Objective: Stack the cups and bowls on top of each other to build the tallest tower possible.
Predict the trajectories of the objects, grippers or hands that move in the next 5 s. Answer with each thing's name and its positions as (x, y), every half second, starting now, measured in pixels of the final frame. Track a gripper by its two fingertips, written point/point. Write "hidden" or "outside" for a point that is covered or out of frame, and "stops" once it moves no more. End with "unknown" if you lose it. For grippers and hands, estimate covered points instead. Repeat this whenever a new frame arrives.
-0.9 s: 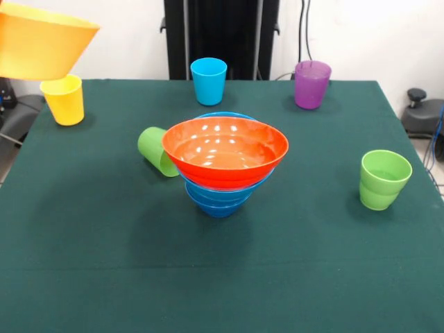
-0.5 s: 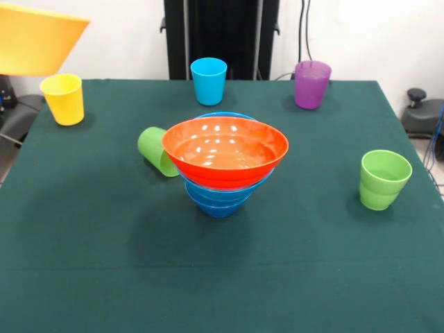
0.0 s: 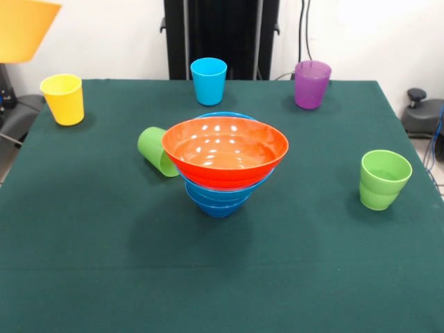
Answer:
large yellow bowl: (0, 28) (0, 35) (2, 39) (4, 43) (9, 47) (19, 51) (30, 54) (42, 57) (50, 61) (55, 79) (67, 83)
gripper: outside outside outside outside outside outside (13, 74)/(13, 74) (29, 77)/(29, 77) (41, 82)/(41, 82) (53, 101)/(53, 101) (69, 105)/(69, 105)

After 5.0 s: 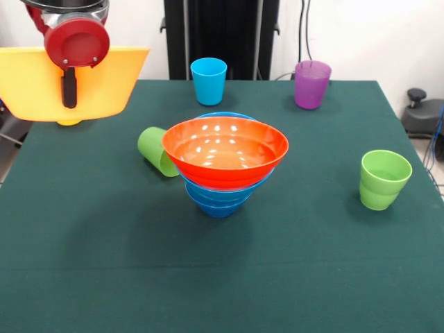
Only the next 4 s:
large yellow bowl: (67, 83) (66, 87) (67, 86) (74, 83) (83, 89) (89, 104) (91, 106) (88, 91) (83, 74)
gripper: (69, 105)/(69, 105) (68, 109)/(68, 109) (64, 108)/(64, 108) (79, 102)/(79, 102) (90, 111)/(90, 111) (106, 132)/(106, 132) (112, 140)/(112, 140) (104, 117)/(104, 117) (88, 93)/(88, 93)

